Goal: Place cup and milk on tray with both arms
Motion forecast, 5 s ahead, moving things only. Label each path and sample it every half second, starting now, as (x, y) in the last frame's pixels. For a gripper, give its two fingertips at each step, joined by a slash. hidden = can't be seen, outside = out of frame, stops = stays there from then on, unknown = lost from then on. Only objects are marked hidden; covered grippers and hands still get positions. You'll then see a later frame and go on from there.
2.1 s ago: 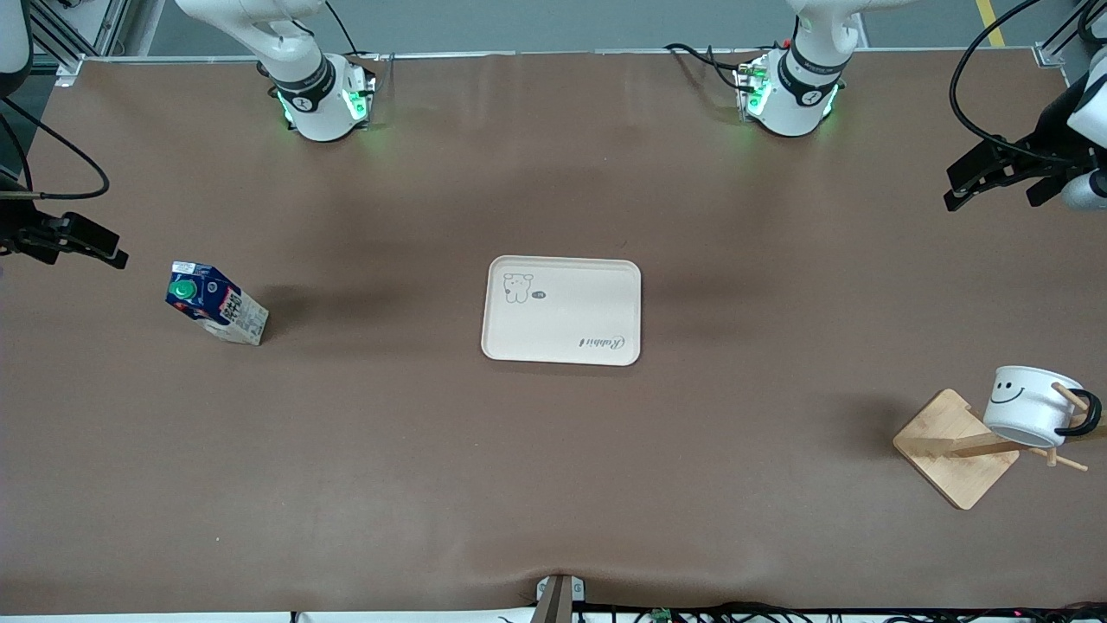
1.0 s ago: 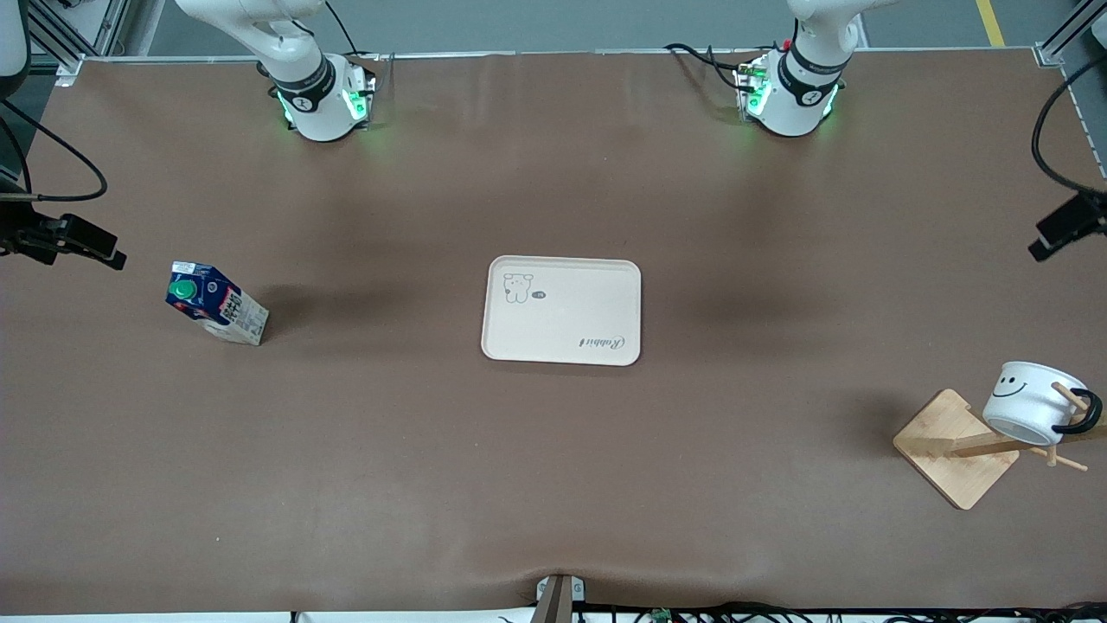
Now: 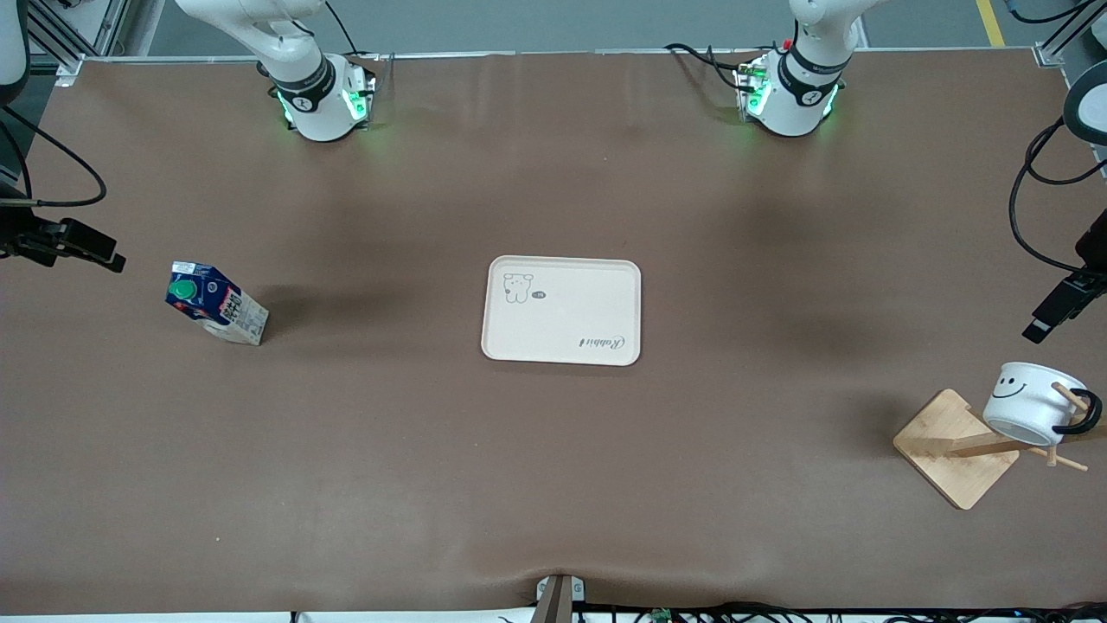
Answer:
white smiley mug: (1034, 403) (1034, 403) (1034, 403) (1034, 403) (1034, 405) (1033, 412) (1028, 407) (1022, 397) (919, 367) (812, 336) hidden
robot's left gripper: (1033, 339)/(1064, 317) (1040, 356)/(1069, 333) (1024, 377)/(1054, 354) (1020, 389)/(1052, 371) (1016, 401)/(1044, 387) (1004, 407)/(1021, 400) (1000, 409)/(1003, 408) (994, 401)/(997, 400) (943, 365)/(947, 364) (811, 326)/(816, 325) (666, 298)/(670, 297)
robot's right gripper: (56, 260)/(119, 265) (55, 260)/(118, 266) (55, 260)/(118, 266) (52, 260)/(115, 266) (50, 260)/(113, 266) (50, 260)/(113, 266) (49, 261)/(111, 267) (46, 262)/(109, 268) (46, 264)/(109, 271) (48, 277)/(111, 284) (57, 286)/(118, 293)

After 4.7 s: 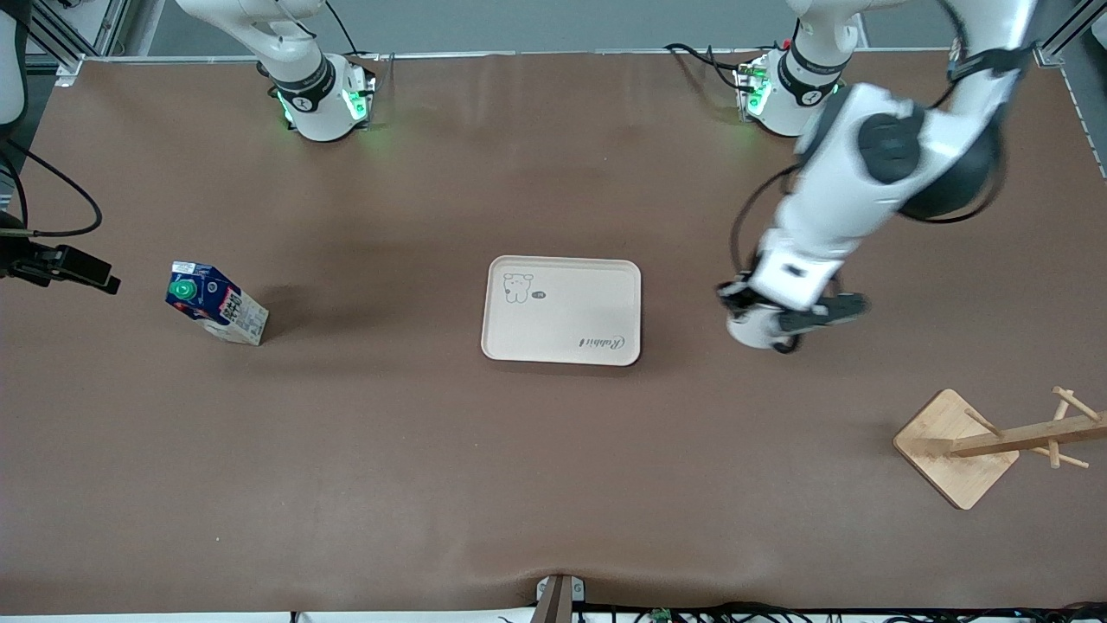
white smiley mug: (761, 322) hidden hidden hidden hidden (617, 298) stops
blue and white milk carton: (218, 303) (218, 303) (218, 303) (218, 303) (218, 303) (218, 303) (216, 299) (245, 285) (339, 270) (448, 264) (502, 275)
robot's left gripper: (739, 313)/(743, 312) (630, 293)/(635, 292) (593, 282)/(597, 281) (590, 282)/(593, 281) (590, 299)/(611, 295) (599, 318)/(648, 306) (711, 334)/(768, 316) (843, 330)/(910, 313) (952, 304)/(1028, 291) (980, 284)/(1057, 270) (977, 279)/(1054, 264)
robot's right gripper: (51, 280)/(114, 287) (63, 291)/(122, 299) (97, 296)/(152, 303) (137, 302)/(183, 309) (148, 295)/(193, 302) (158, 289)/(204, 295) (181, 287)/(218, 292) (182, 272)/(220, 274) (309, 246)/(344, 246) (430, 243)/(467, 242) (493, 259)/(528, 261)

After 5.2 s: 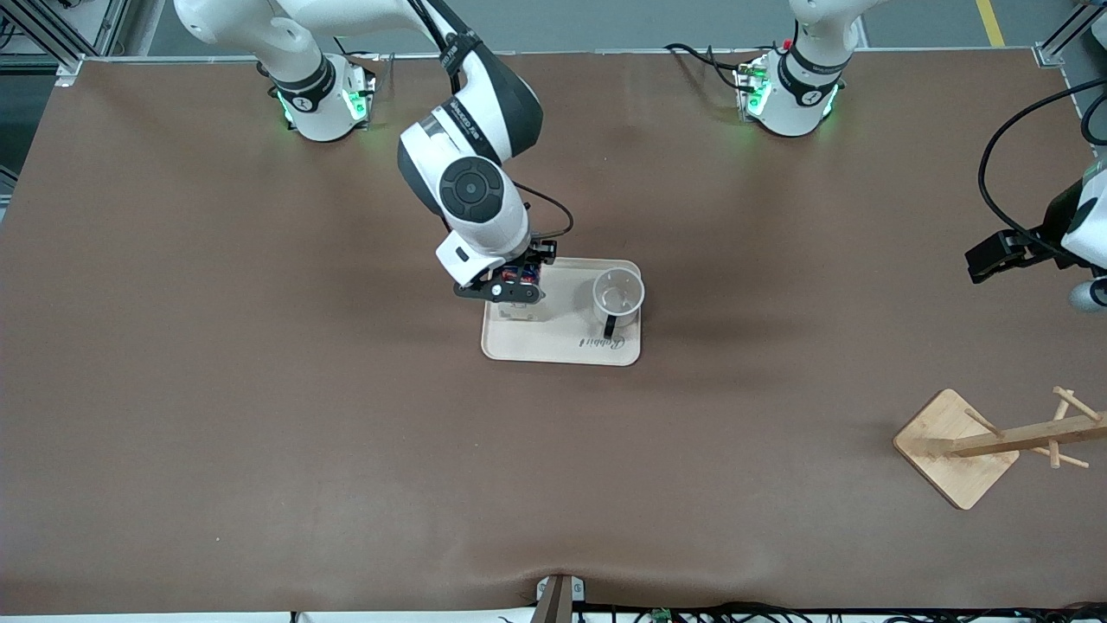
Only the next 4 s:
robot's left gripper: (975, 275)/(1052, 262) (963, 262)/(1037, 253) (951, 257)/(1027, 250) (922, 246)/(1000, 242) (914, 222)/(989, 217) (914, 208)/(990, 204) (919, 207)/(995, 205) (929, 206)/(1007, 203) (921, 199)/(997, 197)
robot's right gripper: (502, 258)/(536, 260) (495, 259)/(542, 263) (472, 240)/(526, 245) (359, 259)/(419, 271) (168, 284)/(232, 296) (45, 300)/(107, 308) (80, 249)/(136, 253) (21, 245)/(92, 250) (1, 241)/(75, 246)

